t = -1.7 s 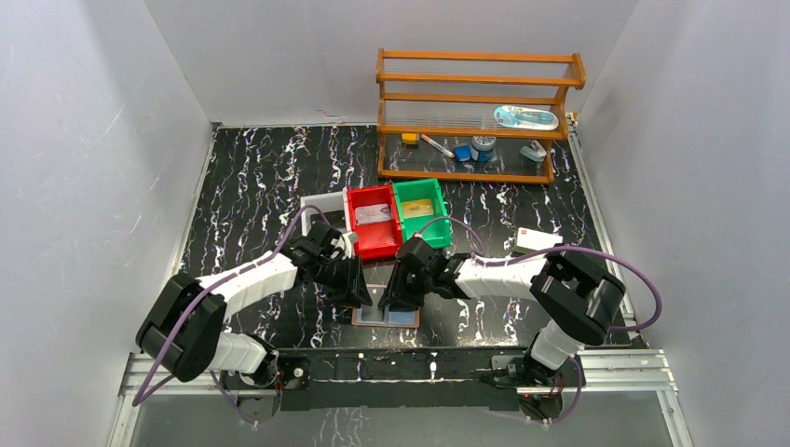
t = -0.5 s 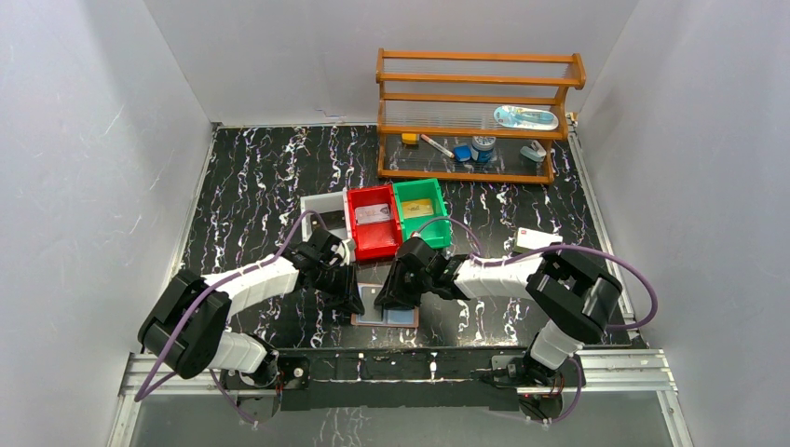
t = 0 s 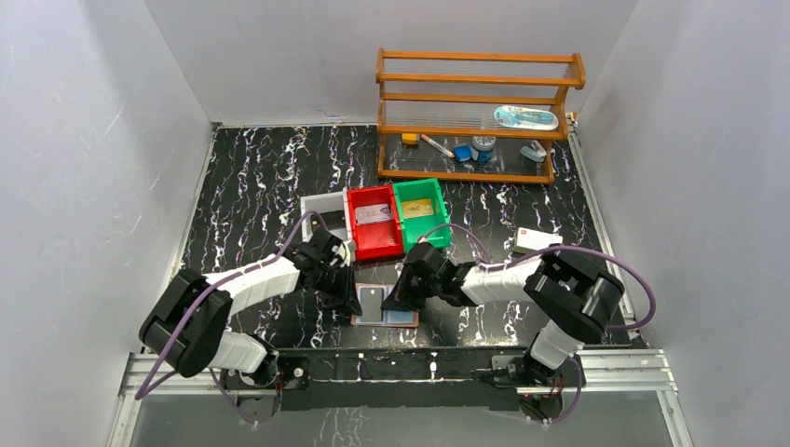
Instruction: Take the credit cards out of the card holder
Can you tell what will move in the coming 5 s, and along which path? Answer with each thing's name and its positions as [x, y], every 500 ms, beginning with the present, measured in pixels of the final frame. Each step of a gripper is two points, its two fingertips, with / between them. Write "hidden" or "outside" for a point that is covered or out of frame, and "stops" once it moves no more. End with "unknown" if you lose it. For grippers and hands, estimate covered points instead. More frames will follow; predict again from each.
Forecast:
black credit card: [372, 304] [376, 305] [378, 306] [378, 306] [378, 306] [380, 305] [388, 307] stops
robot's left gripper: [360, 312]/[362, 312] [361, 313]/[363, 313] [365, 297]/[375, 295] [368, 310]/[375, 309] [367, 311]/[373, 311] [364, 310]/[369, 310] [364, 310]/[371, 309] [373, 305]/[381, 304] [373, 310]/[379, 310] stops

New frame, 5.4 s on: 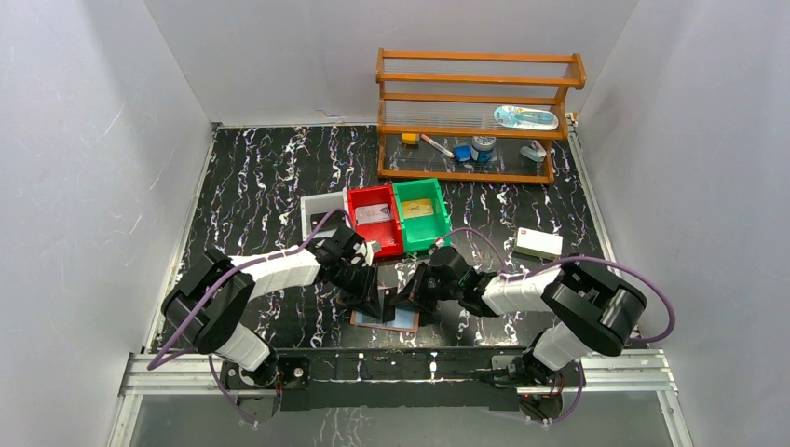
black credit card: [390, 304] [400, 289] [400, 283] [388, 280] [388, 280] [387, 278] [386, 279] [373, 262] [349, 240] hidden hidden
robot's left gripper: [377, 315]/[382, 315] [373, 301]/[385, 301] [361, 271]/[376, 265] [376, 280]/[384, 273] [380, 280]/[382, 278] [382, 278]/[383, 278] [381, 278]/[382, 278] [368, 264]/[368, 264] [341, 237]/[342, 238] [320, 226]/[321, 227] [324, 223]/[324, 224]
robot's right gripper: [391, 302]/[391, 302] [406, 287]/[406, 287] [406, 282]/[406, 282] [393, 277]/[393, 277] [394, 279]/[394, 279] [393, 276]/[393, 276] [393, 274]/[397, 280] [398, 272]/[407, 282] [405, 271]/[415, 283] [410, 272]/[419, 284] [416, 272]/[425, 286]

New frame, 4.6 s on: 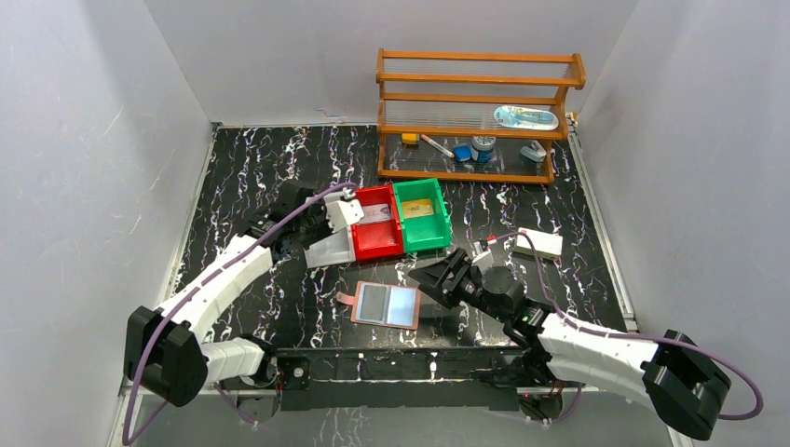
robot's left gripper: [320, 225]/[320, 227] [324, 222]/[325, 224] [323, 220]/[323, 222] [323, 214]/[323, 215] [322, 218]/[324, 225] [320, 218]/[324, 229] [302, 183]/[333, 206] [282, 236]/[319, 234] [276, 256]/[313, 250] stops
robot's right gripper: [410, 271]/[420, 284] [416, 272]/[425, 286] [421, 272]/[430, 287] [424, 271]/[432, 287] [426, 271]/[434, 287] [426, 271]/[434, 288] [414, 274]/[428, 291] [377, 277]/[405, 287] [364, 289]/[393, 294] [363, 298]/[388, 300] [365, 302]/[386, 303]

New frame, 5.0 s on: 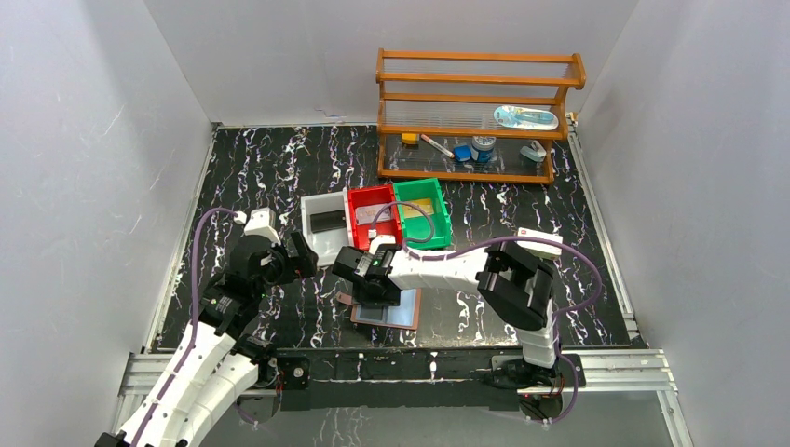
robot's left gripper: [280, 260]/[316, 254] [286, 260]/[321, 256] [287, 260]/[321, 256] [284, 259]/[319, 255] [284, 260]/[319, 255] [284, 260]/[319, 255] [284, 260]/[319, 256] [284, 260]/[319, 256] [284, 260]/[319, 256] [312, 268]/[340, 267] [334, 282]/[353, 279]

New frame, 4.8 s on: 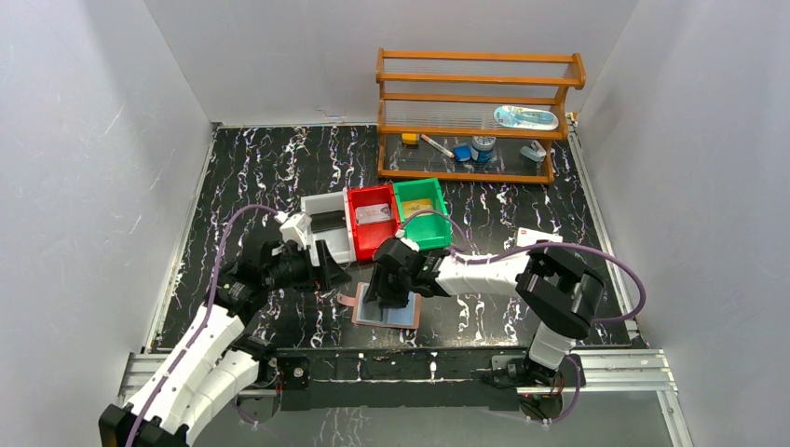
robot's left gripper: [330, 277]/[350, 276] [327, 280]/[348, 277] [310, 275]/[335, 271] [307, 275]/[333, 270] [307, 275]/[333, 270] [307, 275]/[333, 271] [321, 280]/[344, 278] [303, 272]/[329, 269] stops

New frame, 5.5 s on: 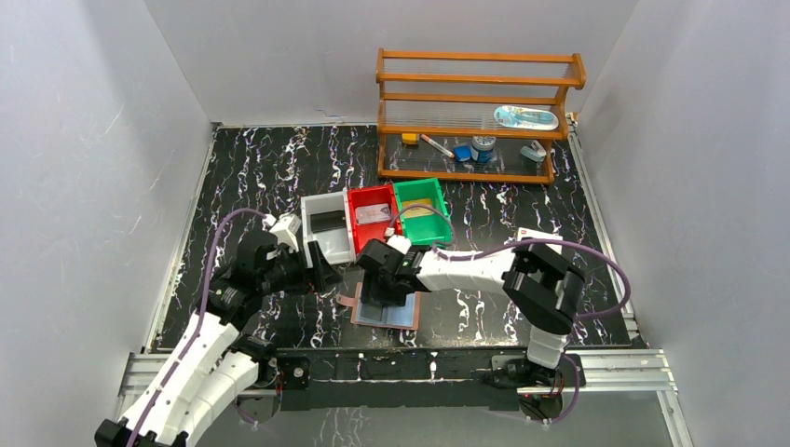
brown card holder with clear sleeves: [385, 306] [381, 305] [380, 305] [386, 306] [394, 306] [394, 306] [394, 306] [394, 306] [394, 306] [382, 299] [371, 293]
robot's left gripper: [318, 279]/[342, 276] [342, 294]/[355, 292] [354, 311]/[365, 309] [349, 303]/[362, 301] [340, 295]/[354, 293] [329, 289]/[345, 287] [348, 292]/[363, 291] [362, 308]/[375, 307] [371, 305]/[377, 305] [374, 309]/[375, 308] [360, 294]/[361, 294]
robot's right gripper: [365, 300]/[384, 304] [364, 298]/[380, 304] [361, 299]/[375, 305] [369, 299]/[387, 304] [366, 294]/[391, 298] [370, 300]/[394, 302] [371, 298]/[394, 303] [372, 296]/[393, 303] [372, 296]/[393, 303] [369, 294]/[395, 302] [388, 280]/[415, 291]

